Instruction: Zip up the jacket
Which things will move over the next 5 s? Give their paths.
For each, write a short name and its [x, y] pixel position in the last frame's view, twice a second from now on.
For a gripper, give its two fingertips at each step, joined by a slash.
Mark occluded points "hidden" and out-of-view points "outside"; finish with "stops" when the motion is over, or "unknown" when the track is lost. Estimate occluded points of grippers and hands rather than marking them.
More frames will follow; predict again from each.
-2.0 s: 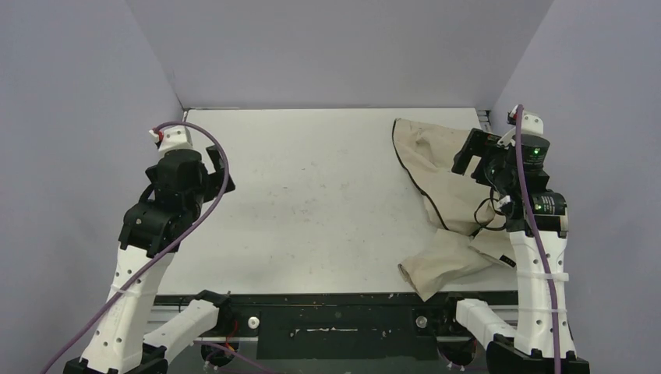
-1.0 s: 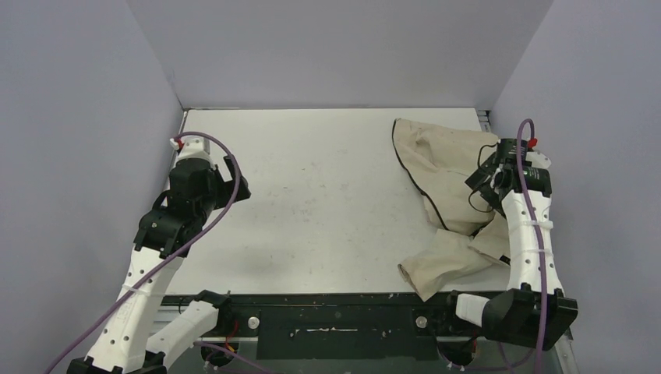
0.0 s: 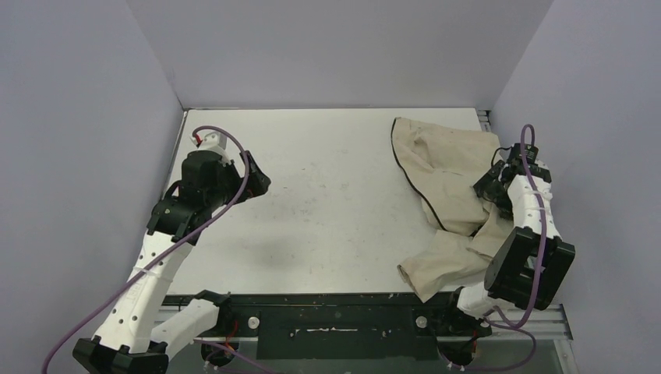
beige jacket: [453, 201] [448, 199] [436, 206] [406, 210] [401, 213] [399, 214] [398, 214] [393, 217] [375, 229] [393, 231] [399, 233]
robot's left gripper: [238, 189]/[269, 180] [231, 188]/[262, 178] [221, 190]/[253, 179] [222, 194]/[254, 183] [252, 199]/[280, 191] [300, 213]/[328, 212] [264, 213]/[292, 207] [251, 219]/[281, 211] [233, 220]/[263, 208] stops
robot's right gripper: [480, 196]/[502, 214] [459, 171]/[462, 173] [349, 176]/[351, 176] [351, 173]/[380, 174] [398, 174]/[432, 180] [372, 175]/[404, 178] [348, 184]/[376, 183] [347, 185]/[350, 184] [356, 199]/[358, 197] [408, 197]/[430, 198] [333, 183]/[364, 169]

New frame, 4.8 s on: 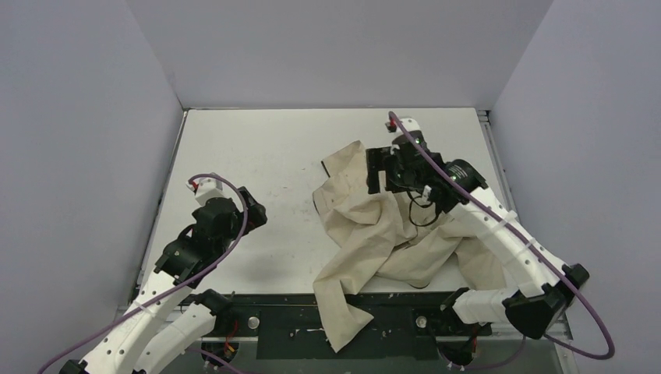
beige jacket: [399, 233] [399, 233] [399, 233] [395, 230] [365, 214] [328, 194] [326, 191] [365, 213] [367, 216] [365, 206] [361, 183]
robot's left gripper: [233, 221]/[262, 207] [221, 226]/[250, 211] [219, 227]/[248, 211] [217, 226]/[247, 210] [217, 223]/[246, 207] [211, 224]/[240, 207] [221, 216]/[250, 202] [250, 210]/[278, 201] [287, 206]/[312, 202] [309, 205]/[312, 205] [304, 132]/[306, 132]
robot's right gripper: [367, 183]/[400, 177] [323, 220]/[345, 197] [343, 229]/[361, 204] [348, 208]/[350, 206] [313, 127]/[316, 125] [230, 141]/[232, 139] [423, 106]/[425, 106] [406, 153]/[408, 153] [406, 161]/[408, 160] [405, 162]/[407, 162] [411, 115]/[413, 114]

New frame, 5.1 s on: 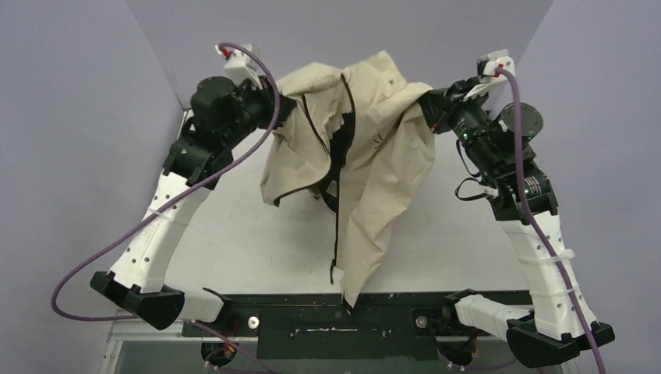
beige jacket: [350, 151] [336, 105] [312, 171] [319, 214] [322, 214] [322, 214] [322, 212] [330, 212] [334, 212] [340, 212] [343, 212]
robot's left gripper: [294, 102]/[295, 102] [248, 55]/[250, 55] [209, 82]/[210, 81] [298, 148]/[299, 147] [257, 123]/[282, 110] [277, 207]/[305, 207] [275, 211]/[303, 210] [275, 209]/[303, 209] [281, 211]/[309, 213] [283, 212]/[310, 214] [293, 216]/[321, 221]
robot's right gripper: [419, 91]/[421, 90] [437, 46]/[439, 45] [426, 84]/[428, 83] [373, 137]/[374, 136] [380, 117]/[403, 114] [367, 208]/[394, 207] [388, 193]/[390, 193] [417, 158]/[443, 157] [369, 202]/[389, 203] [408, 214]/[433, 228] [384, 191]/[407, 196]

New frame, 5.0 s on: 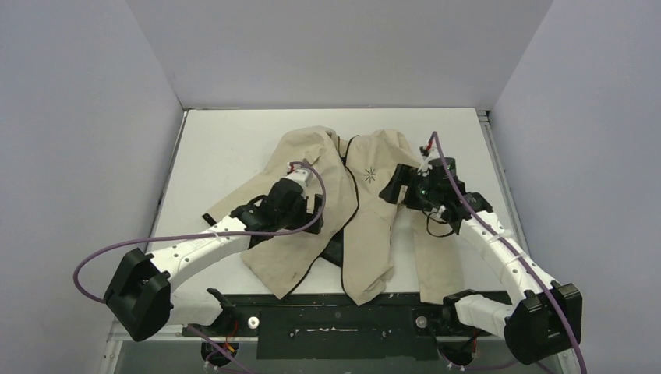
beige jacket: [343, 212] [343, 209] [347, 192] [348, 186] stops
robot's left gripper: [295, 217]/[322, 223] [295, 228]/[312, 234] [303, 194]/[305, 194] [293, 192]/[311, 185] [288, 207]/[308, 205] [319, 231]/[338, 231] [342, 238]/[360, 239] [368, 244]/[382, 242] [379, 243]/[381, 242] stops
robot's right gripper: [380, 195]/[404, 200] [375, 238]/[391, 240] [402, 204]/[404, 205] [399, 188]/[414, 192] [388, 215]/[403, 217] [383, 248]/[401, 250] [388, 243]/[391, 244] [383, 249]/[385, 249] [381, 251]/[392, 252] [374, 261]/[395, 264] [376, 268]/[396, 273]

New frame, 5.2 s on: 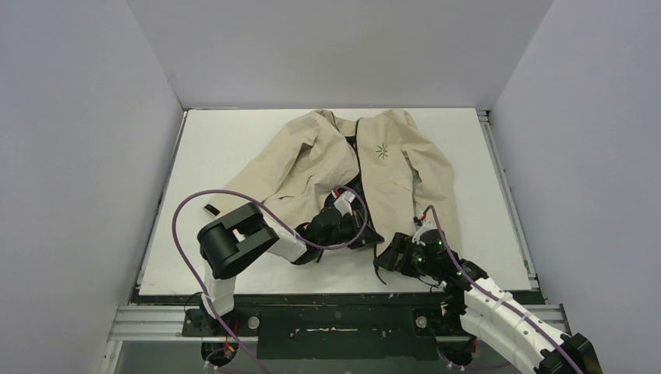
robot's left gripper: [382, 239]/[383, 239] [382, 238]/[383, 238] [378, 238]/[379, 238] [378, 238]/[379, 238] [378, 239]/[379, 238] [379, 238]/[379, 238] [379, 238]/[380, 238] [379, 238]/[380, 238] [377, 237]/[379, 237] [375, 224]/[382, 223] [371, 230]/[378, 229]
robot's right gripper: [374, 262]/[390, 266] [374, 257]/[384, 258] [374, 258]/[382, 258] [372, 257]/[380, 257] [371, 257]/[378, 257] [369, 256]/[376, 255] [369, 258]/[375, 257] [372, 259]/[373, 259] [369, 259]/[370, 259] [363, 251]/[364, 251] [364, 246]/[365, 245]

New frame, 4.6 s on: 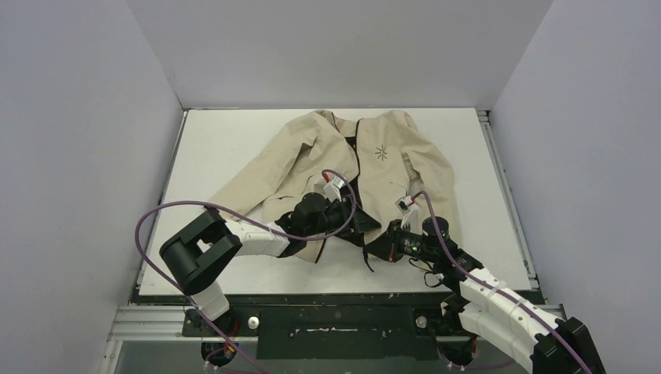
robot's left gripper: [372, 226]/[380, 225] [374, 230]/[376, 230] [374, 232]/[375, 232] [374, 232]/[375, 232] [358, 226]/[369, 225] [302, 234]/[322, 236] [291, 246]/[311, 250] [293, 244]/[315, 251] stops
robot's right gripper: [364, 248]/[365, 247] [364, 245]/[365, 245] [364, 247]/[368, 246] [365, 249]/[366, 249] [367, 243]/[369, 243] [374, 234]/[375, 234] [379, 231]/[380, 231] stops

